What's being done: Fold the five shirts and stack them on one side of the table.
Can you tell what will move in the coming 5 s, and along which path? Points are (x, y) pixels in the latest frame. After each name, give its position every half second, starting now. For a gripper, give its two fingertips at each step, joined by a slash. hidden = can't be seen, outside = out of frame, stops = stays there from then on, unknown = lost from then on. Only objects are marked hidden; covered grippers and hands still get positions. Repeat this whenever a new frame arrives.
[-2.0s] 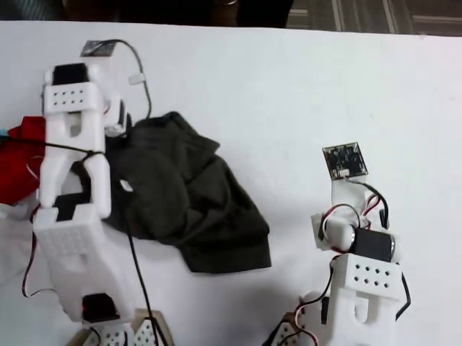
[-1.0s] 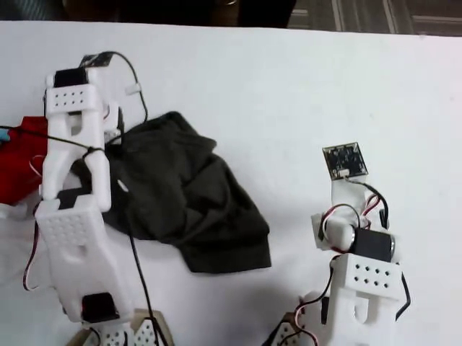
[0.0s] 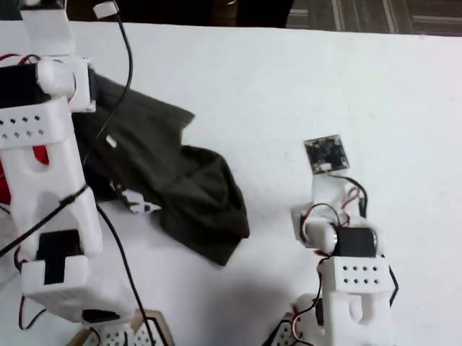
dark green printed T-shirt: (150, 168) (141, 166) (134, 165) (134, 165) (134, 165) (131, 163) (131, 162) (131, 162) (131, 162) (132, 160) (150, 166)
left gripper: (74, 88)/(82, 85) (57, 106)/(65, 102) (43, 120)/(51, 115) (43, 120)/(51, 115) (43, 120)/(51, 115) (43, 120)/(50, 115) (42, 120)/(50, 115) (42, 120)/(49, 115) (43, 120)/(51, 115) (46, 123)/(54, 118) (59, 125)/(68, 121)
right gripper: (303, 224)/(312, 223) (250, 245)/(261, 234) (208, 264)/(221, 244) (210, 272)/(225, 244) (211, 260)/(223, 236) (219, 229)/(229, 218) (207, 237)/(221, 221) (199, 240)/(216, 222) (212, 226)/(220, 218) (228, 197)/(235, 190) (264, 166)/(271, 158)

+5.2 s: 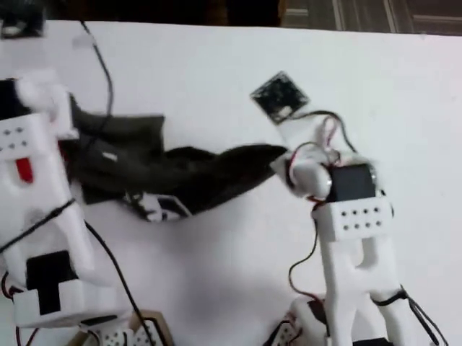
dark green printed T-shirt: (159, 169) (172, 150) (190, 159) (201, 171) (200, 181) (198, 183) (197, 186) (195, 185) (204, 181) stops
left gripper: (63, 123)/(72, 119) (61, 112)/(71, 107) (83, 134)/(100, 131) (96, 154)/(118, 156) (101, 169)/(123, 180) (113, 184)/(134, 199) (125, 199)/(145, 218) (118, 180)/(141, 196) (174, 201)/(184, 226) (177, 222)/(188, 249) (178, 223)/(189, 244)
right gripper: (283, 161)/(290, 154) (315, 119)/(323, 112) (324, 123)/(332, 116) (332, 135)/(340, 128) (337, 149)/(344, 142) (342, 148)/(350, 140) (348, 146)/(355, 139) (337, 136)/(344, 129) (363, 137)/(371, 130) stops

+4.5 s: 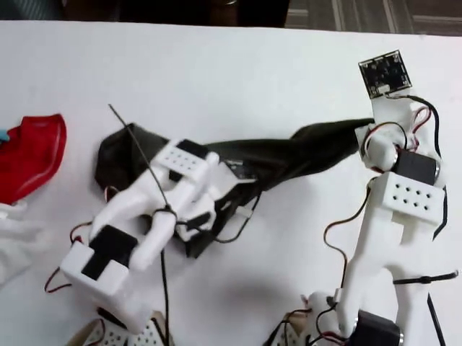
dark green printed T-shirt: (204, 180) (205, 180) (205, 181) (206, 180) (211, 171) (229, 156) (222, 159) (216, 163) (210, 168) (204, 172) (203, 178)
left gripper: (177, 222)/(188, 249) (178, 223)/(189, 244) (179, 223)/(189, 239) (180, 221)/(189, 233) (174, 205)/(180, 211) (144, 173)/(151, 179) (129, 181)/(137, 190) (132, 192)/(142, 205) (141, 205)/(151, 221) (150, 216)/(162, 236) (159, 224)/(174, 245)
right gripper: (365, 133)/(373, 127) (364, 134)/(372, 128) (364, 135)/(371, 129) (363, 136)/(371, 130) (364, 131)/(372, 124) (366, 105)/(375, 99) (354, 104)/(363, 98) (349, 109)/(358, 102) (347, 115)/(355, 108) (344, 120)/(353, 114) (344, 121)/(352, 115)

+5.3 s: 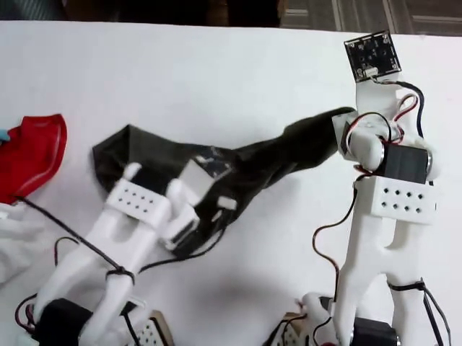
dark green printed T-shirt: (203, 178) (203, 178) (203, 178) (203, 179) (204, 179) (204, 178) (213, 167) (233, 142) (240, 134) (241, 157) (242, 181)
left gripper: (163, 228)/(178, 250) (169, 234)/(183, 259) (166, 232)/(181, 255) (162, 229)/(179, 252) (165, 228)/(181, 249) (170, 228)/(181, 243) (153, 203)/(160, 211) (108, 147)/(115, 154) (65, 119)/(73, 126) (36, 125)/(44, 132) (6, 130)/(14, 137)
right gripper: (344, 121)/(352, 115) (344, 121)/(352, 115) (344, 121)/(352, 115) (344, 121)/(352, 115) (344, 121)/(352, 115) (344, 121)/(352, 115) (353, 112)/(362, 106) (380, 84)/(391, 78) (406, 75)/(418, 70) (426, 109)/(437, 104) (446, 142)/(457, 137)

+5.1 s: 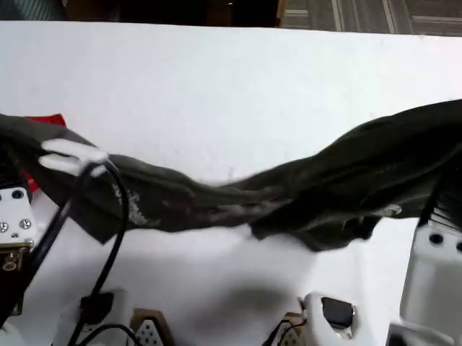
dark green printed T-shirt: (242, 186) (232, 164) (223, 142) (221, 154) (220, 174) (221, 180) (221, 186) (222, 188) stops
left gripper: (0, 131)/(9, 138) (34, 96)/(43, 102) (68, 62)/(77, 66) (89, 88)/(96, 92) (105, 130)/(112, 134) (105, 154)/(111, 159) (105, 181)/(112, 186) (102, 201)/(108, 206) (102, 212)/(109, 216) (102, 215)/(114, 221) (100, 194)/(115, 202)
right gripper: (450, 149)/(461, 144) (412, 99)/(422, 94) (374, 48)/(384, 45) (345, 70)/(354, 66) (318, 109)/(326, 106) (318, 139)/(326, 136) (318, 175)/(326, 170) (321, 193)/(328, 187) (322, 206)/(330, 200) (321, 223)/(329, 209) (313, 212)/(323, 194)

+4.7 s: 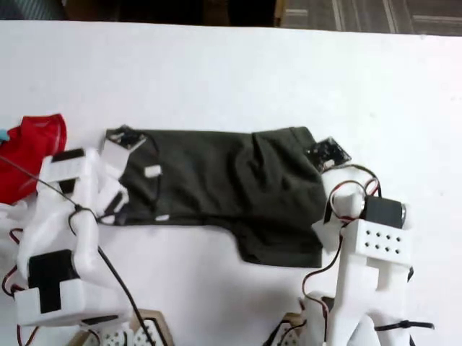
left gripper: (102, 214)/(116, 222) (99, 180)/(114, 189) (98, 156)/(113, 165) (101, 148)/(112, 156) (103, 141)/(110, 146) (96, 135)/(109, 142) (97, 140)/(107, 146) (93, 153)/(103, 160) (88, 168)/(100, 177) (84, 185)/(96, 195) (81, 203)/(95, 212)
right gripper: (320, 230)/(328, 211) (309, 199)/(320, 182) (300, 175)/(313, 160) (297, 160)/(308, 150) (294, 145)/(302, 141) (282, 133)/(298, 124) (287, 140)/(299, 133) (295, 139)/(305, 131) (303, 135)/(312, 124) (307, 139)/(315, 124) (298, 172)/(305, 149)

